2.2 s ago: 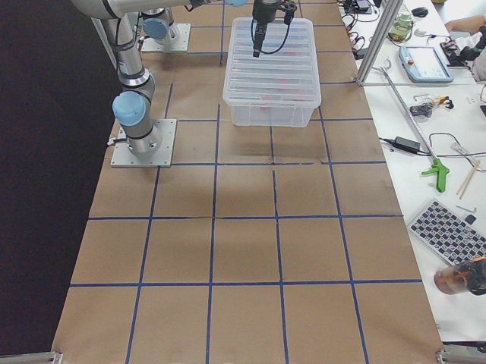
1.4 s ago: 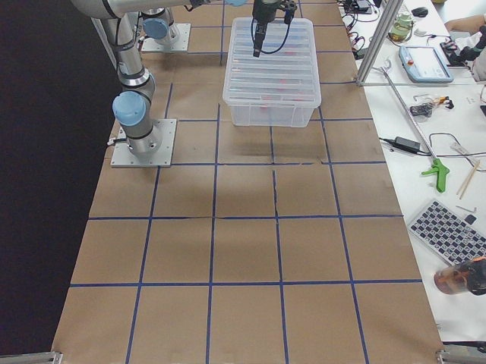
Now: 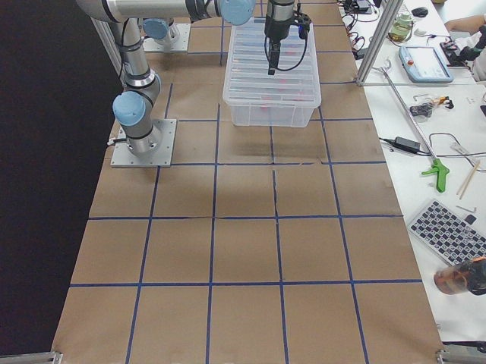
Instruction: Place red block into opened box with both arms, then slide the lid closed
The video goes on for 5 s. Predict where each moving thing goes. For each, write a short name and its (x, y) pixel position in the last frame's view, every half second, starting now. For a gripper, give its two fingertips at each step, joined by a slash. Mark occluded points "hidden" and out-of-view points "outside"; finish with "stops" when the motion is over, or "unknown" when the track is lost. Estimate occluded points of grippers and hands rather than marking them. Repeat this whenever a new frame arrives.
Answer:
clear plastic lid: (272, 61) (272, 61) (272, 61) (272, 61) (272, 61) (272, 62) (272, 65) (272, 68) (272, 74) (273, 80) (273, 86)
robot's left gripper: outside outside outside outside outside (276, 2)/(260, 3) (279, 11)/(263, 10) (281, 18)/(266, 18) (282, 24)/(267, 23) (280, 28)/(267, 27) (279, 29)/(271, 28)
robot's right gripper: (271, 57)/(270, 73) (276, 74)/(275, 91) (272, 91)/(272, 108) (268, 97)/(268, 113) (265, 98)/(264, 115) (265, 100)/(265, 117) (265, 104)/(265, 120) (264, 110)/(265, 127) (264, 119)/(264, 136) (265, 125)/(266, 141) (263, 132)/(263, 148)

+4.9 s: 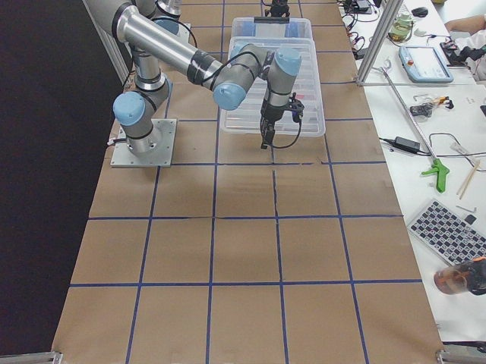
clear plastic lid: (273, 85) (273, 89) (273, 93) (273, 97) (272, 99) stops
robot's left gripper: (279, 29)/(269, 28) (279, 24)/(274, 24) (274, 8)/(268, 8) (269, 4)/(263, 4) (267, 18)/(260, 18) (267, 33)/(261, 33) (266, 48)/(260, 48) (266, 57)/(260, 56) (271, 56)/(259, 56) (272, 40)/(256, 39) (268, 12)/(250, 10)
robot's right gripper: (263, 131)/(263, 148) (263, 134)/(264, 150) (263, 140)/(264, 157) (261, 148)/(262, 165) (262, 144)/(262, 162) (265, 117)/(264, 132) (269, 78)/(265, 93) (266, 56)/(263, 70) (264, 48)/(261, 63) stops

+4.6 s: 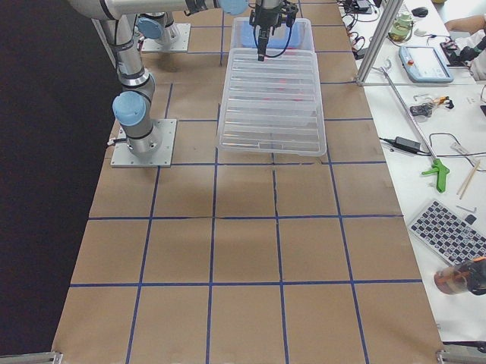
clear plastic lid: (272, 101) (272, 101) (272, 101) (272, 101) (272, 101) (272, 101) (272, 101) (272, 100) (271, 96) (271, 92) (272, 88)
robot's left gripper: (272, 36)/(255, 35) (267, 9)/(249, 7) outside outside stops
robot's right gripper: (264, 46)/(261, 60) (265, 47)/(262, 62) (267, 57)/(265, 73) (268, 88)/(267, 105) (270, 127)/(268, 146) (266, 157)/(264, 177) (261, 162)/(258, 182) (258, 158)/(255, 178) (258, 153)/(253, 173) (253, 145)/(248, 165) (254, 140)/(251, 159)

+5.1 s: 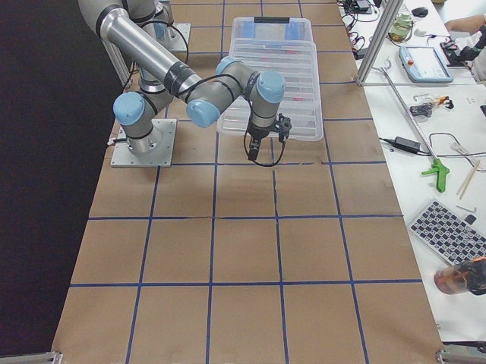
clear plastic lid: (272, 87) (272, 83) (273, 79) (274, 75) (274, 72) (274, 69) (274, 67) (274, 64) stops
robot's right gripper: (255, 139)/(251, 159) (257, 134)/(254, 153) (258, 129)/(255, 148) (259, 123)/(257, 141) (260, 119)/(257, 138) (260, 116)/(258, 134) (260, 113)/(258, 131) (260, 109)/(258, 127) (260, 104)/(258, 122) (263, 101)/(261, 119) (270, 80)/(269, 98)

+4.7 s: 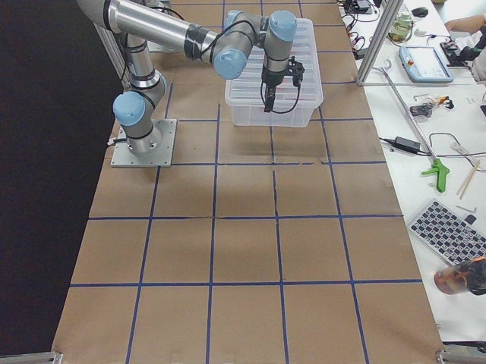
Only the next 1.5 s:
robot's right gripper: (267, 96)/(266, 113) (272, 64)/(270, 81) (270, 47)/(267, 62) (270, 46)/(267, 61)

